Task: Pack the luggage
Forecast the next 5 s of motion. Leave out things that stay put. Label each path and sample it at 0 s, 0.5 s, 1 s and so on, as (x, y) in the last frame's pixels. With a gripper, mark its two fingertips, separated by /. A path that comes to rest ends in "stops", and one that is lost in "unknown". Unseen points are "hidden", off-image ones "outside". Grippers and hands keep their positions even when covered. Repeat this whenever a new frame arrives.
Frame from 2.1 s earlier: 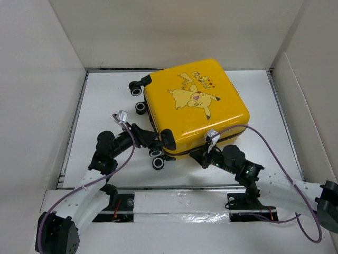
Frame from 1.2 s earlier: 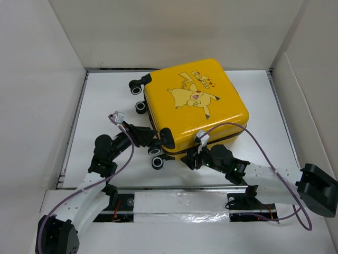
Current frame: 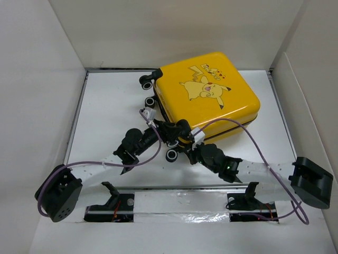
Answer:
yellow Pikachu suitcase: (204, 101) (204, 104) (204, 107) (205, 110) (208, 112) (208, 108) (206, 97) (206, 95) stops
robot's left gripper: (175, 123)/(183, 128) (162, 106)/(176, 104) (133, 82)/(145, 73) (138, 101)/(151, 98) (141, 103)/(153, 103) (141, 104)/(151, 103) (154, 113)/(155, 113) (139, 103)/(156, 104) (140, 93)/(158, 95) (146, 89)/(162, 94) (148, 90)/(162, 95)
robot's right gripper: (181, 150)/(181, 150) (178, 150)/(178, 150) (183, 159)/(183, 159) (198, 164)/(198, 164) (207, 164)/(207, 164) (207, 160)/(207, 160) (213, 141)/(213, 141) (219, 140)/(219, 140) stops

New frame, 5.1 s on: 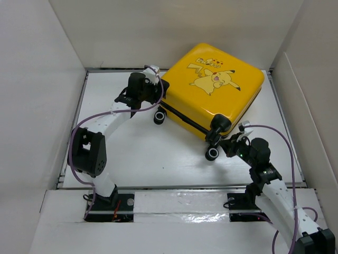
yellow Pikachu suitcase: (208, 95) (208, 95) (208, 95) (203, 95) (184, 97) (179, 97) (183, 97) (188, 99) (191, 96) stops
robot's left gripper: (149, 90)/(162, 95) (147, 93)/(164, 100) (152, 97)/(162, 102) (154, 99)/(162, 102) (139, 120)/(149, 121) (147, 127)/(156, 126) (155, 126)/(165, 126) (174, 136)/(181, 135) (172, 126)/(178, 123) (172, 131)/(177, 129) (170, 130)/(177, 130)
robot's right gripper: (218, 141)/(218, 141) (218, 141)/(218, 141) (218, 141)/(218, 141) (214, 142)/(214, 142) (209, 135)/(209, 135) (184, 133)/(184, 133) (181, 133)/(181, 133) (182, 138)/(182, 138) (152, 135)/(152, 135) (169, 161)/(175, 155) (163, 141)/(177, 129)

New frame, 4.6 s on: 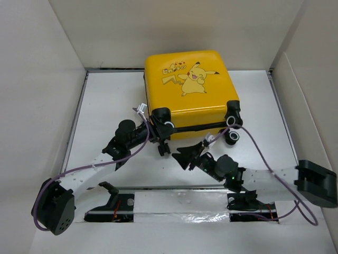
yellow Pikachu suitcase: (190, 97) (191, 97) (191, 97) (191, 96) (191, 96) (191, 96) (191, 95) (192, 95) (193, 96) (196, 96) (198, 97)
robot's left gripper: (171, 131)/(176, 129) (170, 130)/(177, 130) (168, 129)/(176, 129) (155, 125)/(163, 125) (151, 137)/(156, 136) (154, 131)/(161, 131) (158, 128)/(159, 128) (151, 126)/(152, 126) (133, 115)/(135, 115) (141, 127)/(149, 128) (156, 133)/(163, 136)
robot's right gripper: (172, 153)/(177, 148) (162, 143)/(175, 131) (159, 134)/(172, 123) (158, 128)/(166, 121) (159, 129)/(166, 122) (157, 129)/(164, 122) (156, 128)/(163, 121) (157, 128)/(164, 121) (161, 131)/(168, 124) (163, 130)/(171, 123) (179, 134)/(187, 127)

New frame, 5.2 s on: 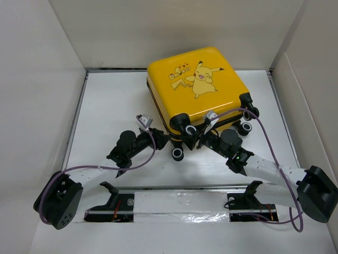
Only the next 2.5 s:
yellow Pikachu suitcase: (199, 97) (200, 97) (200, 97) (199, 97) (190, 101) (188, 102)
robot's left gripper: (163, 131)/(170, 135) (166, 131)/(169, 133) (168, 132)/(169, 133) (150, 115)/(151, 115) (112, 105)/(124, 99) (110, 115)/(126, 110)
robot's right gripper: (180, 134)/(187, 127) (181, 134)/(188, 127) (182, 134)/(189, 127) (179, 136)/(186, 129) (148, 142)/(157, 130) (194, 117)/(213, 104)

